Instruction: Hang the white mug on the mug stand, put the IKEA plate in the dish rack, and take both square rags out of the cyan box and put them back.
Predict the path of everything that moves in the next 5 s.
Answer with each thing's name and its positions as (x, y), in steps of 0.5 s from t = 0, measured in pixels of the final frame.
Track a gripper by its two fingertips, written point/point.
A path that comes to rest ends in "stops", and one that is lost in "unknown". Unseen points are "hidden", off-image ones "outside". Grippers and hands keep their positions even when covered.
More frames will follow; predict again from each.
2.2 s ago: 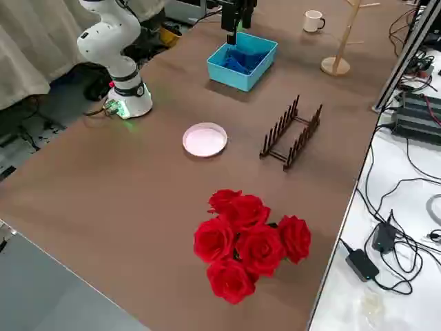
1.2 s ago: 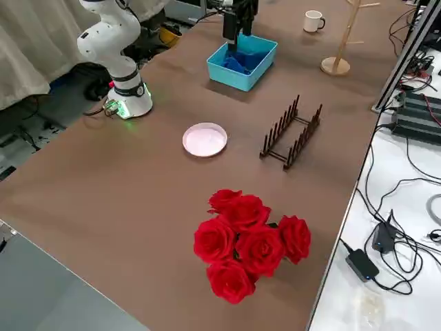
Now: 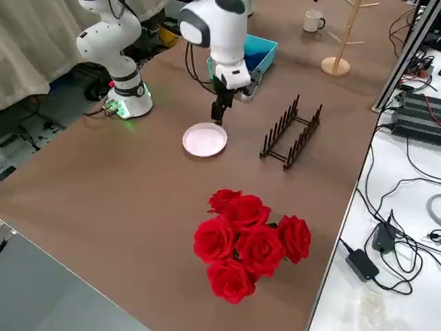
white mug: (314, 21) (313, 21) (313, 21) (313, 21) (331, 13) (346, 7) (351, 9) (352, 12) (351, 14) (349, 16) (347, 19)
pink plate: (205, 139) (205, 139) (205, 139) (205, 139) (205, 139) (205, 140) (204, 143) (215, 145) (219, 130) (234, 106) (251, 88)
left gripper: (218, 125)/(227, 109) (212, 134)/(221, 119) (207, 143)/(215, 128) (202, 152)/(209, 138) (201, 160)/(209, 145) (201, 166)/(208, 153) (205, 166)/(206, 161) (210, 162)/(211, 158) (214, 142)/(215, 137) (228, 112)/(230, 108) (244, 89)/(246, 85)
right gripper: (315, 1)/(318, 0) (314, 6)/(317, 4) (314, 11)/(316, 9) (313, 15)/(316, 13) outside outside outside (347, 2)/(349, 1) (345, 4)/(348, 2) (344, 6)/(347, 5) (343, 9)/(346, 7)

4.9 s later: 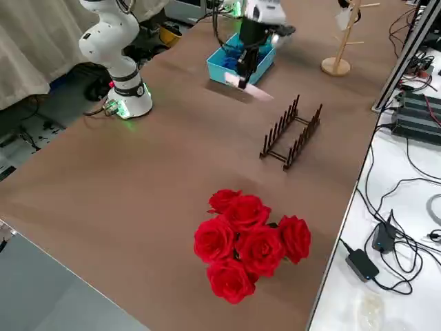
white mug: (347, 19) (348, 22) (349, 26) stops
pink plate: (249, 86) (260, 96) (271, 105) (281, 114) (282, 118) (282, 122) (282, 125) (282, 126) (283, 128) (283, 132) (284, 135)
left gripper: (241, 88)/(244, 84) (253, 93)/(256, 89) (266, 99)/(269, 94) (276, 104)/(279, 99) (278, 108)/(281, 103) (278, 111)/(281, 107) (278, 113)/(282, 109) (279, 113)/(283, 109) (280, 112)/(284, 110) (279, 108)/(286, 111) (279, 104)/(287, 112)
right gripper: (342, 8)/(346, 7) (343, 11)/(348, 9) (344, 13)/(349, 11) (345, 15)/(351, 12) outside outside outside outside outside outside (245, 37)/(259, 32)

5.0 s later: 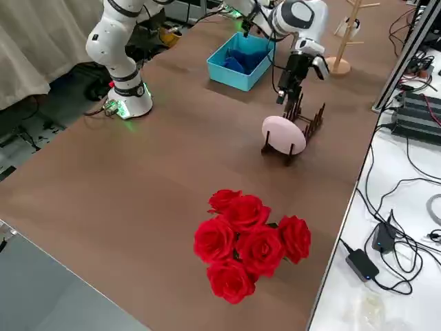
dark blue rag: (248, 60) (248, 59) (255, 51) (273, 33) (291, 14) (305, 6) (314, 14) (324, 23) (330, 23) (330, 11) (332, 10)
left gripper: (279, 104)/(287, 112) (270, 83)/(282, 83) (261, 69)/(276, 62) (253, 66)/(269, 56) (246, 64)/(262, 50) (240, 60)/(256, 45) (238, 54)/(252, 41) (235, 47)/(248, 37) (233, 47)/(245, 39) (230, 57)/(243, 50) (229, 62)/(239, 57)
right gripper: (245, 37)/(259, 32) (245, 47)/(253, 45) (245, 53)/(249, 53) outside outside outside outside outside (335, 18)/(338, 18) (334, 6)/(337, 6) (333, 5)/(336, 5)

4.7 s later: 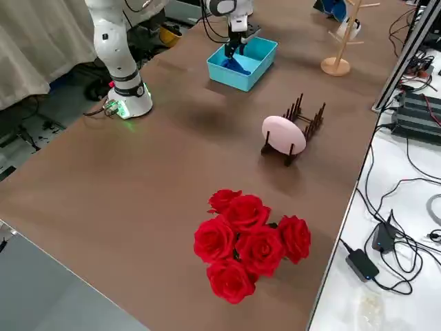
dark blue rag: (331, 7) (333, 12) (335, 16) (330, 18) (323, 19) (316, 20) (319, 15) (322, 10) (321, 28) (319, 14) (316, 1)
bright blue rag: (235, 68) (235, 68) (235, 68) (235, 65) (236, 62) (236, 59) (227, 92) (218, 126) (203, 148) (214, 132) (226, 117)
left gripper: (229, 61)/(242, 54) (229, 63)/(238, 59) (230, 64)/(234, 63) (231, 58)/(234, 57) (233, 50)/(236, 49) (234, 42)/(237, 41) (223, 76)/(226, 74) (212, 110)/(215, 108) (196, 134)/(199, 132) (210, 118)/(214, 116) (225, 102)/(229, 100)
right gripper: (333, 1)/(337, 1) (333, 8)/(336, 8) (332, 14)/(335, 14) (326, 16)/(329, 16) (319, 16)/(322, 16) (311, 17)/(315, 17) (315, 11)/(319, 11) (319, 5)/(322, 5) (318, 23)/(321, 23) outside outside

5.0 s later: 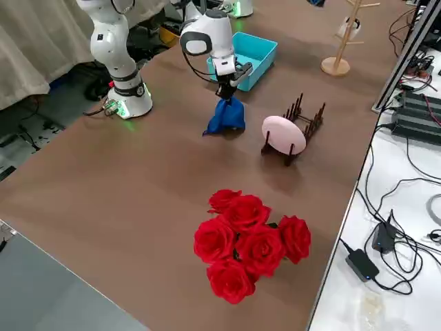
dark blue rag: (316, 1) (293, 5) (269, 10) (257, 34) (244, 58) (241, 63) stops
bright blue rag: (226, 117) (215, 138) (203, 159) (215, 139) (226, 118) (231, 89) (234, 57) (236, 34) (235, 47) (234, 58) (235, 60)
left gripper: (225, 102)/(229, 100) (208, 126)/(211, 124) (190, 150)/(194, 148) (206, 127)/(209, 125) (222, 105)/(225, 102) (227, 73)/(230, 71) (229, 40)/(232, 38) (231, 16)/(234, 15) (230, 31)/(233, 30) (231, 45)/(235, 43) (239, 50)/(248, 46)

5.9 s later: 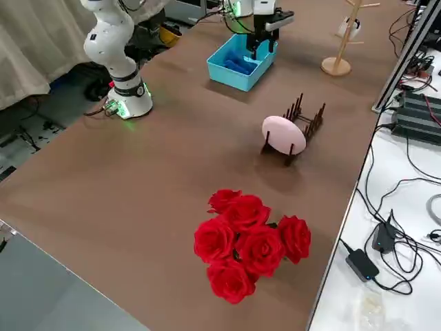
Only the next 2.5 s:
left gripper: (253, 59)/(271, 52) (253, 69)/(271, 56) (248, 57)/(267, 43) (241, 47)/(261, 34) (234, 42)/(255, 29) (227, 36)/(248, 24)

